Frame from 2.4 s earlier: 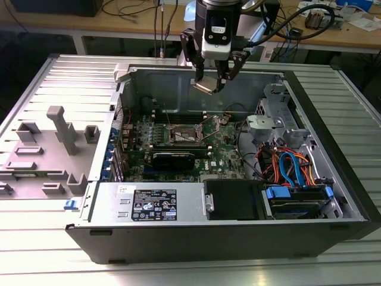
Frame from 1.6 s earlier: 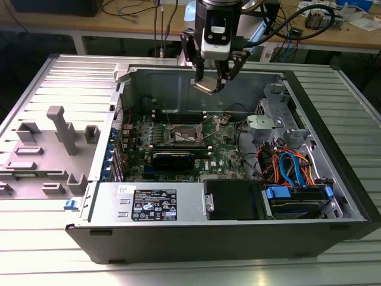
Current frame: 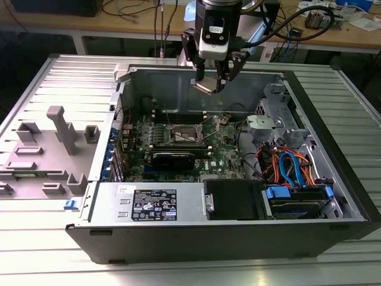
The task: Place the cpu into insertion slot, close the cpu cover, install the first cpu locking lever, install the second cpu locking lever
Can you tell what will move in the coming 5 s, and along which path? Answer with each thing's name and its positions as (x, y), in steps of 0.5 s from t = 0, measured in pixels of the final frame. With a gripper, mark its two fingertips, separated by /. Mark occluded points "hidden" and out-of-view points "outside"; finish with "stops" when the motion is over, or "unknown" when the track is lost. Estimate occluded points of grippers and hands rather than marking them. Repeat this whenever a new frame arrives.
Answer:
gripper: (218, 91)/(201, 82) (217, 91)/(201, 82) (217, 92)/(202, 83) (216, 93)/(200, 83) (215, 94)/(201, 84) (215, 95)/(202, 85) stops

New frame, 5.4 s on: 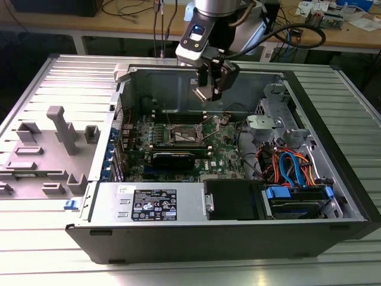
silver cpu chip: (207, 92) (205, 95) (203, 96) (202, 97) (202, 97) (202, 97) (201, 98) (196, 100) (193, 102) (192, 105) (192, 106)
gripper: (214, 99)/(203, 88) (213, 102)/(203, 90) (212, 104)/(203, 92) (210, 104)/(201, 92) (210, 104)/(201, 92) (210, 105)/(201, 93) (209, 106)/(201, 94) (205, 109)/(198, 96) (200, 109)/(193, 97) (199, 112)/(194, 99) (198, 114)/(195, 101)

